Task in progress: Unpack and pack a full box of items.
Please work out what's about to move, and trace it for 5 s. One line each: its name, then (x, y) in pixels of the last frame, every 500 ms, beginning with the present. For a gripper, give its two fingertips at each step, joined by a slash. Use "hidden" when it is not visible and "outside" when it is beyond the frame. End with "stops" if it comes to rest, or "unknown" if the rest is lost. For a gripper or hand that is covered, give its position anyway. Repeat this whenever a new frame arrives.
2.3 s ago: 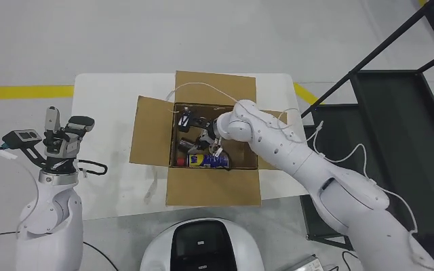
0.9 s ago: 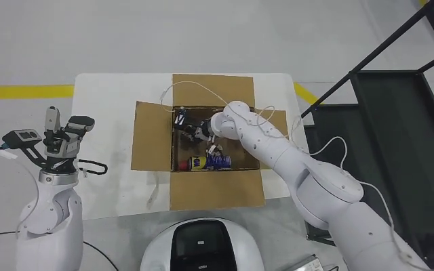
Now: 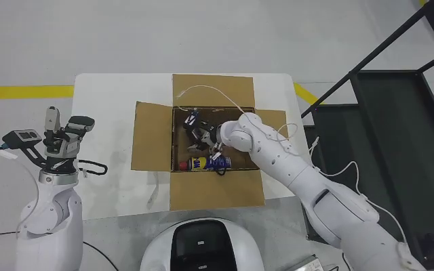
dark metal cylinder: (194, 136) (194, 138) (194, 140) (195, 140) (199, 139) (205, 141) (203, 141) (200, 142) (194, 144) (194, 142) (197, 140)
robot's right gripper: (188, 152)/(204, 126) (185, 152)/(205, 127) (185, 148)/(202, 130) (188, 142)/(195, 135) (196, 141)/(202, 133) (203, 144)/(209, 136) (196, 145)/(203, 137) (192, 145)/(202, 133) (182, 151)/(203, 124) (187, 151)/(205, 128) (188, 145)/(196, 135)

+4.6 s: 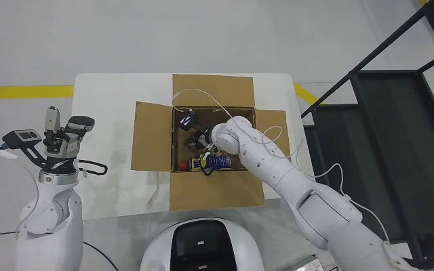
open cardboard box: (213, 140) (213, 140) (212, 140) (212, 140) (212, 140) (212, 140) (212, 140) (212, 140) (212, 140) (208, 139) (201, 138)
WD-40 spray can with red cap: (205, 163) (205, 163) (205, 163) (205, 163) (205, 163) (205, 163) (205, 163) (205, 163) (205, 163) (200, 162) (192, 163)
dark metal cylinder: (195, 141) (198, 140) (201, 139) (202, 138) (202, 138) (210, 138) (239, 140) (246, 140) (246, 140) (246, 140) (251, 139)
round metal flange with holes: (215, 150) (215, 150) (215, 150) (215, 150) (215, 150) (215, 150) (215, 150) (215, 150) (215, 150) (211, 150) (204, 149)
robot's left gripper: (85, 113)/(51, 110) (85, 113)/(51, 110) (85, 113)/(51, 110) (85, 113)/(51, 110) (85, 113)/(51, 110) (85, 113)/(51, 110) (85, 113)/(51, 110) (124, 128)/(123, 120) (134, 133)/(136, 125) (140, 123)/(140, 123) (125, 126)/(125, 125)
robot's right gripper: (188, 149)/(203, 130) (187, 144)/(195, 134) (191, 144)/(200, 132) (192, 142)/(201, 130) (192, 142)/(201, 130) (196, 140)/(206, 129) (237, 144)/(248, 134) stops

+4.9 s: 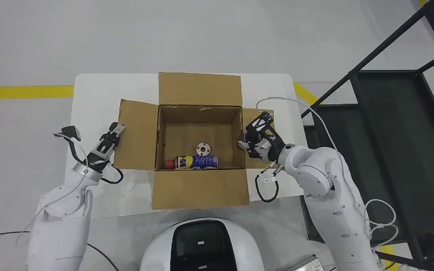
dark metal cylinder: (246, 140) (270, 135) (288, 137) (291, 144) (288, 144) (289, 141) stops
robot's left gripper: (125, 124)/(125, 123) (114, 133)/(109, 121) (110, 134)/(103, 121) stops
robot's right gripper: (237, 144)/(248, 134) (253, 134)/(266, 126) (286, 132)/(299, 131) (282, 143)/(294, 143) (282, 138)/(294, 139) (282, 135)/(294, 136) (278, 132)/(306, 136) (277, 116)/(316, 111) (220, 143)/(247, 112) (211, 150)/(236, 119) (211, 150)/(236, 119)

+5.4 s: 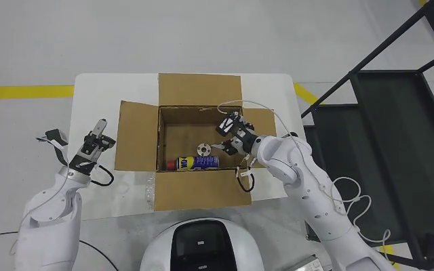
robot's right gripper: (211, 150)/(236, 119) (204, 156)/(225, 123) (196, 157)/(210, 125) (196, 155)/(211, 124) (199, 156)/(213, 126) (199, 160)/(211, 130) (196, 156)/(209, 125) (195, 159)/(209, 130) (192, 158)/(202, 126) (198, 174)/(200, 139) (195, 173)/(197, 139)

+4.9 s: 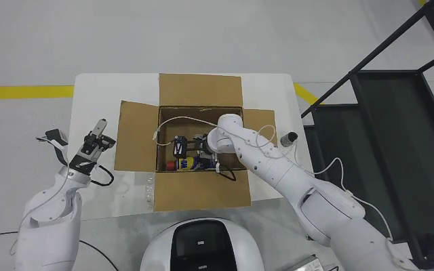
WD-40 spray can with red cap: (193, 163) (194, 161) (192, 153) (192, 146) (195, 140) (197, 136) (197, 136) (218, 134) (243, 132) (263, 132) (299, 144)
robot's right gripper: (196, 173)/(198, 139) (193, 174)/(194, 140) (190, 163)/(190, 148) (189, 159)/(190, 143) (197, 152)/(200, 134) (197, 151)/(200, 133) (197, 151)/(200, 133) (200, 151)/(203, 130) (249, 151)/(257, 131) (250, 148)/(258, 128) (297, 153)/(308, 137)

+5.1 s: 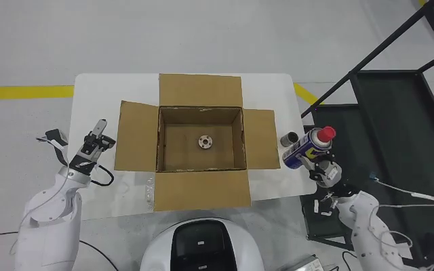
WD-40 spray can with red cap: (307, 148) (305, 150) (309, 147) (304, 149) (304, 149) (300, 150) (299, 152) (300, 164) (299, 164) (297, 157) (296, 152)
robot's right gripper: (299, 157)/(310, 142) (295, 157)/(306, 142) (300, 153)/(314, 143) (295, 152)/(308, 145) (296, 150)/(310, 145) (291, 151)/(305, 147) (290, 154)/(303, 149) (285, 165)/(314, 155) (281, 162)/(309, 153) (279, 150)/(306, 141) (287, 160)/(314, 149)

